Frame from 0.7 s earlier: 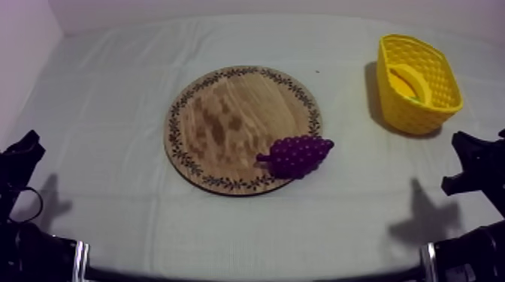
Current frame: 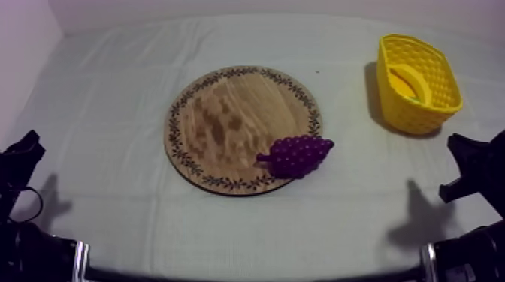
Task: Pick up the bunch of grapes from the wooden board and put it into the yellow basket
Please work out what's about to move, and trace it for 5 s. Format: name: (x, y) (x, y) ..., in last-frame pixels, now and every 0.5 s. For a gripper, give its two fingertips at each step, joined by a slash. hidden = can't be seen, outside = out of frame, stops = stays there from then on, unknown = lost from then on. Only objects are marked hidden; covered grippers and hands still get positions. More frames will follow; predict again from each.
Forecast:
purple bunch of grapes: (297, 156) (297, 156) (297, 156) (297, 156) (297, 156) (297, 156) (297, 156) (297, 156) (293, 152) (286, 147) (332, 65)
robot's right gripper: (456, 143)/(456, 143) (469, 109)/(469, 109) (473, 4)/(473, 4) (405, 14)/(405, 14) (365, 87)/(365, 77) (372, 131)/(361, 61) (341, 163)/(331, 100) (318, 169)/(313, 117) (302, 171)/(300, 126) (301, 150)/(300, 121) (322, 71)/(328, 43)

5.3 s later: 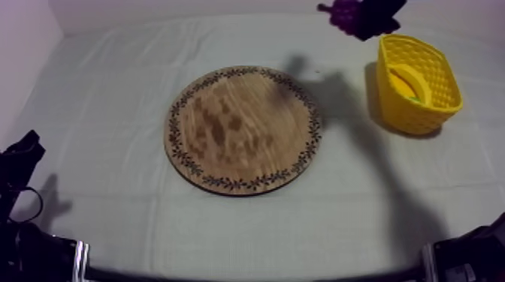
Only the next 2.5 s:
purple bunch of grapes: (360, 17) (426, 13) (427, 73) (406, 69) (408, 83) (410, 89)
robot's right gripper: (363, 33)/(378, 14) (419, 25)/(441, 20) (426, 56)/(456, 49) (438, 41)/(466, 32) (458, 54)/(460, 53) (446, 143)/(447, 143)

